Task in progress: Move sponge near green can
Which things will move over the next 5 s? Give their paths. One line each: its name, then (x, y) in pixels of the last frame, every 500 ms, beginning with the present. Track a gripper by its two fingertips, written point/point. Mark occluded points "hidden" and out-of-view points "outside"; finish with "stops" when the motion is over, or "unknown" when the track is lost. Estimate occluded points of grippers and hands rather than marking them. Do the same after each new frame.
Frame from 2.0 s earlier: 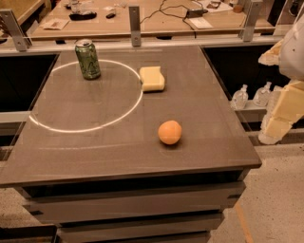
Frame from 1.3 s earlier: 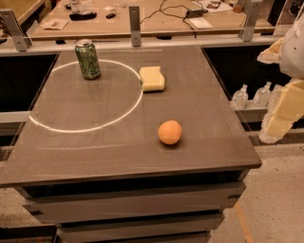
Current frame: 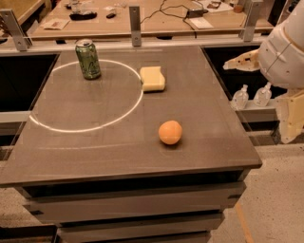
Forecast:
robot gripper: (224, 67)/(285, 142) (212, 66)/(280, 122) (209, 62)/(278, 112) (200, 59)/(270, 107) (181, 54)/(252, 91) (160, 58)/(234, 76) (146, 55)/(217, 66) (137, 56)/(204, 63) (128, 58)/(191, 60) (128, 58)/(187, 70) (129, 57)/(183, 81)

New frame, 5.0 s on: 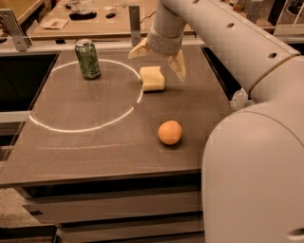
yellow sponge: (152, 79) (152, 79) (152, 79) (153, 78) (155, 77) (155, 72) (153, 69) (139, 64) (126, 61) (114, 61) (105, 62)
robot gripper: (129, 57)/(183, 81) (123, 68)/(179, 86) (123, 84)/(179, 91) (133, 85)/(174, 88) (144, 86)/(169, 85) (143, 79)/(168, 80) (138, 71)/(163, 80) (124, 61)/(148, 76) (110, 57)/(133, 75) (99, 56)/(119, 76) (91, 55)/(108, 78)

